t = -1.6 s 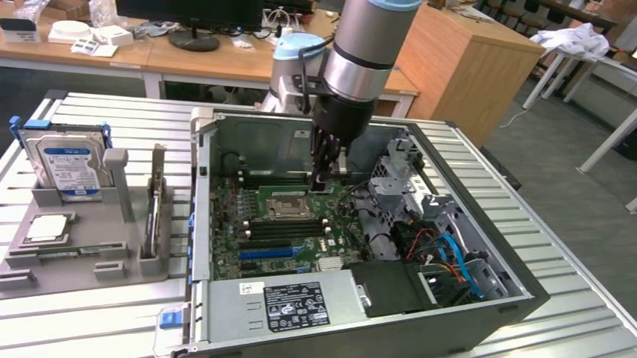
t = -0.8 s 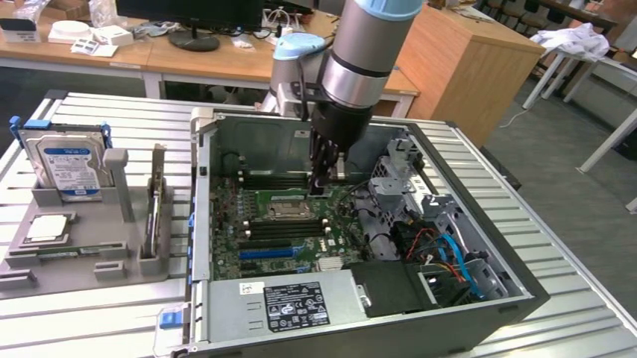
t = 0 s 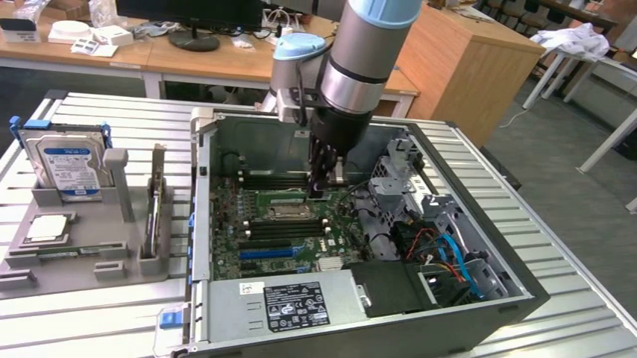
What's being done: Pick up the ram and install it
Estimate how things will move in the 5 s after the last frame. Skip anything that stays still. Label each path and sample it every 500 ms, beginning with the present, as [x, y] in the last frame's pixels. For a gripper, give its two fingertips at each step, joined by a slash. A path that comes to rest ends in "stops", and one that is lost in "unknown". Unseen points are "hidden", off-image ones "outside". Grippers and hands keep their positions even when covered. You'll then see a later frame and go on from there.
green RAM stick: [294, 199] [293, 200] [293, 202] [293, 203] [292, 205] [292, 207] [292, 208] stops
gripper: [313, 195]/[313, 197] [312, 197]/[313, 198] [312, 198]/[312, 200] [311, 200]/[312, 201] [311, 201]/[311, 202] [311, 203]/[311, 204] [310, 205]/[311, 206] stops

